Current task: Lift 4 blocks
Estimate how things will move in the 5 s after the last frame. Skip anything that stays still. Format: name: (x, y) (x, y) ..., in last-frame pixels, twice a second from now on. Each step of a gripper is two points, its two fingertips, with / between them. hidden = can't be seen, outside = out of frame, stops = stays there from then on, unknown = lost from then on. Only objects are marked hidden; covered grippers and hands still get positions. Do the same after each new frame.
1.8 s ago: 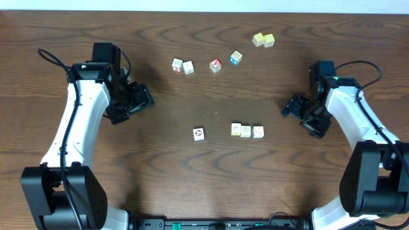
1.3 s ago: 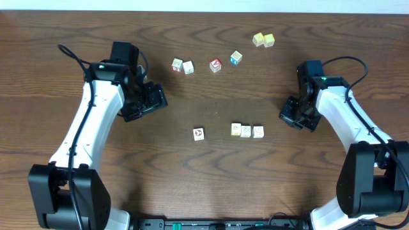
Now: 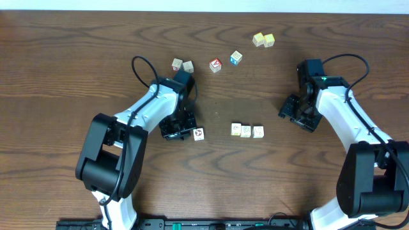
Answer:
white block with soccer ball picture: (199, 134) (200, 134) (206, 133) (213, 133) (216, 133) (218, 133) (220, 133) hidden hidden hidden hidden
robot's left gripper: (184, 139)/(185, 139) (193, 135)/(194, 135) (198, 133)/(199, 132) (210, 131)/(211, 130) (212, 127)/(213, 127) (194, 141)/(195, 141) (213, 144)/(214, 143) (220, 144)/(221, 144) (221, 139)/(222, 139) (222, 137)/(223, 137) (225, 138)/(226, 137)

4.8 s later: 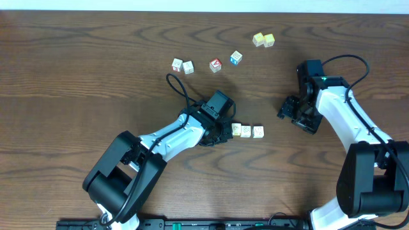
robot's left gripper: (224, 137)/(225, 136) (227, 141)/(228, 141) (194, 122)/(195, 122) (199, 119)/(200, 118) (207, 113)/(208, 113) (186, 105)/(187, 105) (189, 113)/(190, 113) (206, 119)/(207, 119) (214, 124)/(215, 123) stops
robot's right gripper: (284, 118)/(303, 128) (284, 118)/(303, 128) (284, 117)/(303, 127) (284, 118)/(303, 128) (284, 118)/(303, 128) (283, 120)/(305, 131) (293, 124)/(294, 124) (288, 124)/(289, 125) (283, 123)/(283, 123) stops

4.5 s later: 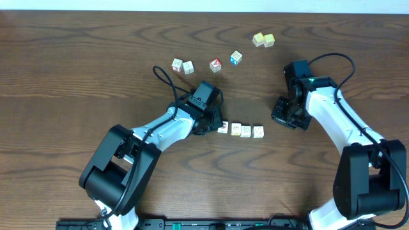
robot's left gripper: (215, 123)/(216, 123) (214, 122)/(215, 122) (219, 126)/(220, 126) (216, 124)/(217, 124) (218, 110)/(219, 110) (232, 116)/(233, 116) (230, 118)/(231, 118) (230, 118)/(231, 118) (231, 119)/(232, 119) (232, 120)/(233, 120) (227, 112)/(228, 112)

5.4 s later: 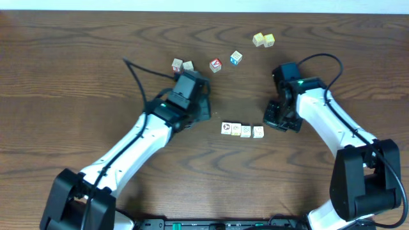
robot's left gripper: (198, 110)/(199, 110) (182, 118)/(183, 118) stops
robot's right gripper: (274, 127)/(274, 127) (269, 134)/(269, 134) (268, 136)/(268, 136) (265, 136)/(265, 136) (263, 134)/(263, 134) (262, 130)/(262, 130) (261, 129)/(261, 129) (267, 134)/(267, 134) (248, 143)/(248, 143) stops

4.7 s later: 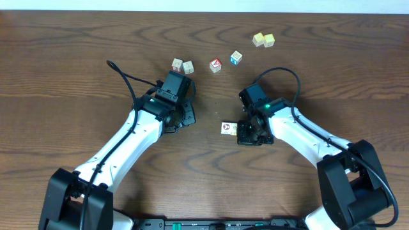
robot's right gripper: (246, 141)/(246, 141) (246, 140)/(246, 140) (247, 139)/(247, 139) (247, 138)/(247, 138) (247, 138)/(247, 138) (246, 140)/(246, 140) (252, 143)/(252, 143) (255, 140)/(255, 140) stops

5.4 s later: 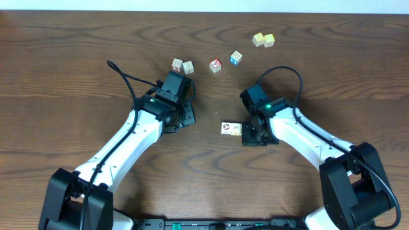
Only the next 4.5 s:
robot's right gripper: (254, 142)/(254, 142) (247, 139)/(247, 139) (247, 140)/(247, 140) (247, 138)/(247, 138) (247, 138)/(247, 138) (247, 137)/(247, 137) (247, 136)/(247, 136) (244, 138)/(244, 138) (239, 140)/(239, 140) (239, 138)/(239, 138)

